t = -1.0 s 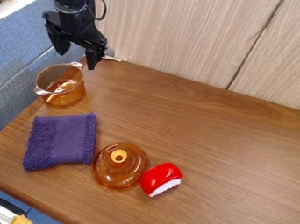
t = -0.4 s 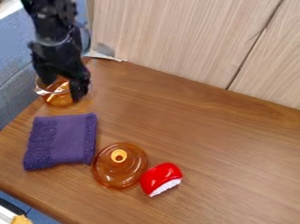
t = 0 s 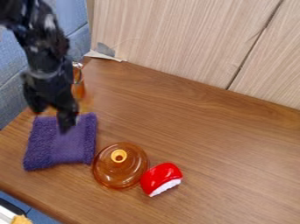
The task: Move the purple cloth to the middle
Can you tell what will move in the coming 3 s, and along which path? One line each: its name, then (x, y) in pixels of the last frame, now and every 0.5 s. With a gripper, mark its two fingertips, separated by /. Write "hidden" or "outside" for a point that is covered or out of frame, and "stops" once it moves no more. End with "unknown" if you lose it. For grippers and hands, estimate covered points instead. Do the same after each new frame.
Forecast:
purple cloth: (61, 141) (62, 140) (74, 135) (103, 123) (132, 116) stops
amber transparent lid: (120, 165) (120, 165) (124, 166) (130, 167) stops
black robot gripper: (37, 113)/(64, 133) (44, 129)/(67, 148) (60, 126)/(81, 144) (89, 115)/(112, 131) (121, 105)/(145, 121) (138, 96)/(160, 111) (137, 98)/(160, 111)

